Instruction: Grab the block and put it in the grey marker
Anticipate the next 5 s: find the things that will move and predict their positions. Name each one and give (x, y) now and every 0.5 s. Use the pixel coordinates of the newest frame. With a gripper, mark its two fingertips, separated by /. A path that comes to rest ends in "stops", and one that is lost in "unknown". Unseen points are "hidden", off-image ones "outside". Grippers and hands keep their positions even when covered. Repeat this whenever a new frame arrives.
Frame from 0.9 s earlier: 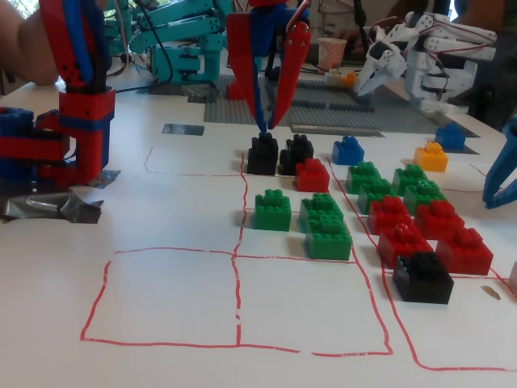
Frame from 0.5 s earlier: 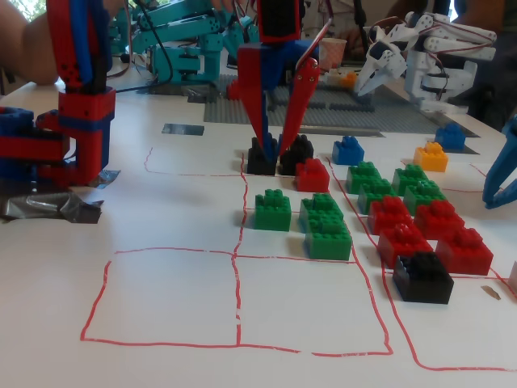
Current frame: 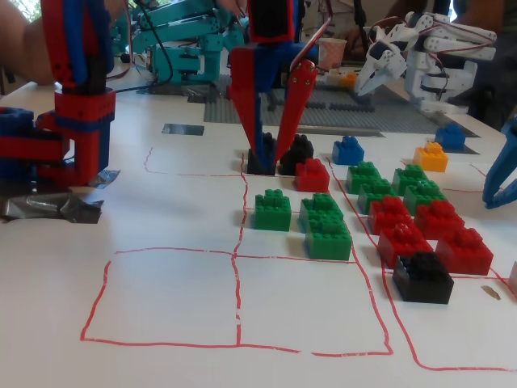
green block: (272, 211) (272, 211) (272, 211) (272, 211) (272, 211) (272, 211) (267, 211) (261, 210) (258, 188) (258, 152) (259, 120)
left gripper: (266, 169)/(275, 162) (230, 170)/(271, 174) (232, 178)/(287, 181) (234, 189)/(296, 192) (239, 204)/(298, 208) (237, 209)/(296, 215) (242, 211)/(289, 217) (240, 209)/(282, 216) (237, 188)/(280, 195) (237, 153)/(278, 156) (239, 122)/(277, 119)

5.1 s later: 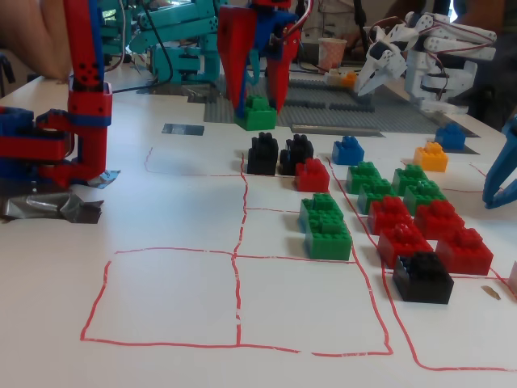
green block: (259, 114) (238, 96) (200, 86) (192, 93) (186, 102) (182, 113) (183, 118) stops
left gripper: (239, 116)/(277, 112) (219, 97)/(252, 91) (181, 86)/(212, 82) (175, 94)/(206, 91) (171, 104)/(201, 102) (168, 115)/(196, 115) (167, 117)/(201, 115) (166, 116)/(208, 113) (168, 101)/(209, 95) (185, 87)/(206, 84) (207, 78)/(213, 75)

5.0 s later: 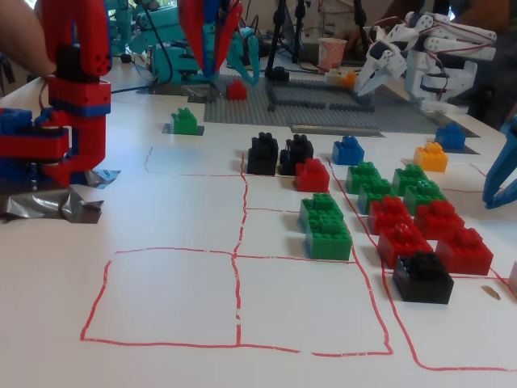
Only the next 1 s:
left gripper: (207, 78)/(213, 75) (234, 72)/(243, 68) (242, 91)/(250, 88)

